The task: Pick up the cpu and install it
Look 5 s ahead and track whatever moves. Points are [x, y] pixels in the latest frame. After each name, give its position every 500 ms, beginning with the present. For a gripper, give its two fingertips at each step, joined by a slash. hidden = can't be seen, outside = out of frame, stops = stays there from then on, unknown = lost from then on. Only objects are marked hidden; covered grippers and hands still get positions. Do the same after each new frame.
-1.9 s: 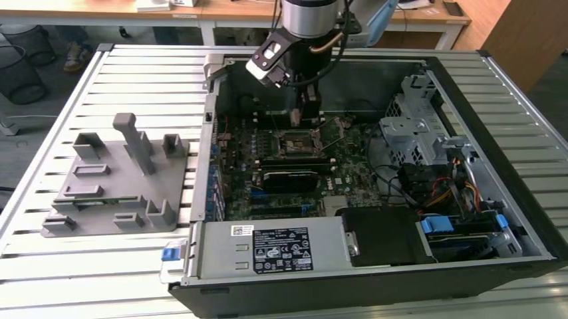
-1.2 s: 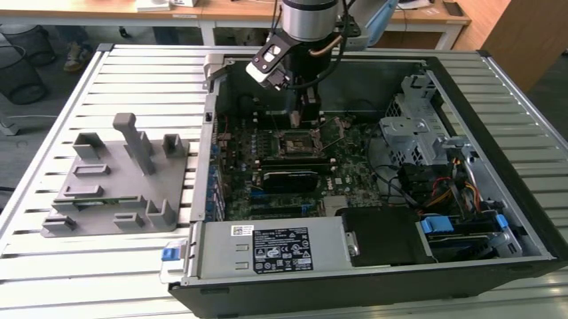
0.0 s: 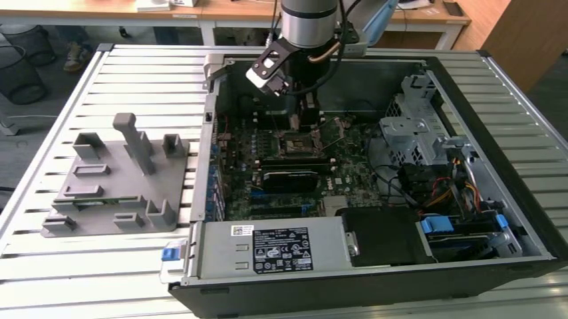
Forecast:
square silver CPU: [301, 122] [300, 123] [300, 125] [300, 126] [300, 127] [300, 128] [300, 130] [299, 131] stops
gripper: [304, 135]/[301, 119] [303, 137]/[300, 121] [303, 138]/[300, 122] [302, 140]/[299, 124] [302, 141]/[299, 125] [302, 142]/[299, 126] [302, 143]/[299, 127] [301, 144]/[298, 128] stops

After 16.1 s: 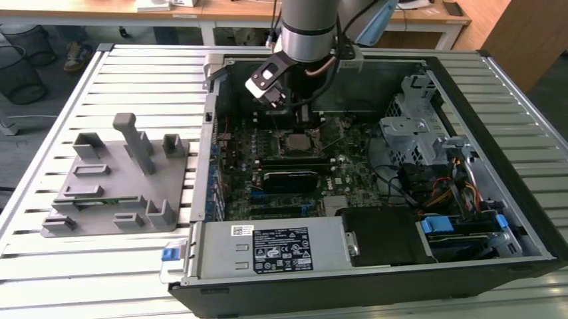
gripper: [298, 136]/[298, 135] [298, 133]/[298, 133] [299, 131]/[299, 130] [299, 127]/[299, 126] [299, 127]/[299, 127] [300, 130]/[300, 129] [307, 130]/[307, 129] [317, 130]/[317, 129] [319, 128]/[319, 128] [325, 127]/[325, 127] [329, 127]/[329, 127]

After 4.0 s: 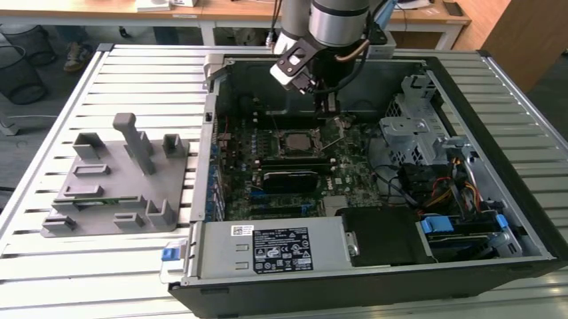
gripper: [319, 128]/[319, 128] [325, 127]/[325, 127] [329, 127]/[329, 127] [333, 127]/[333, 127] [335, 126]/[335, 126] [336, 125]/[336, 125] [339, 125]/[339, 125] [341, 125]/[341, 124] [344, 124]/[344, 124] stops

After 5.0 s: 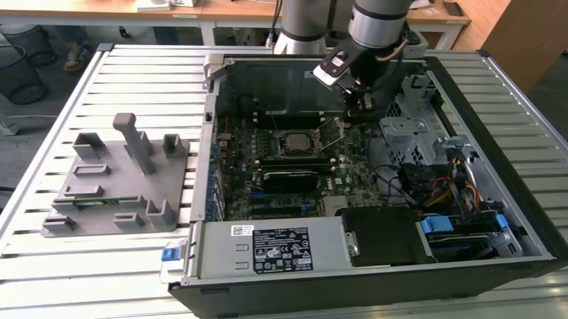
gripper: [348, 125]/[348, 125] [349, 126]/[349, 125] [349, 127]/[349, 127] [349, 129]/[349, 129] [346, 129]/[346, 129] [343, 129]/[342, 129] [339, 129]/[339, 129] [336, 129]/[336, 129] [333, 129]/[333, 129] stops

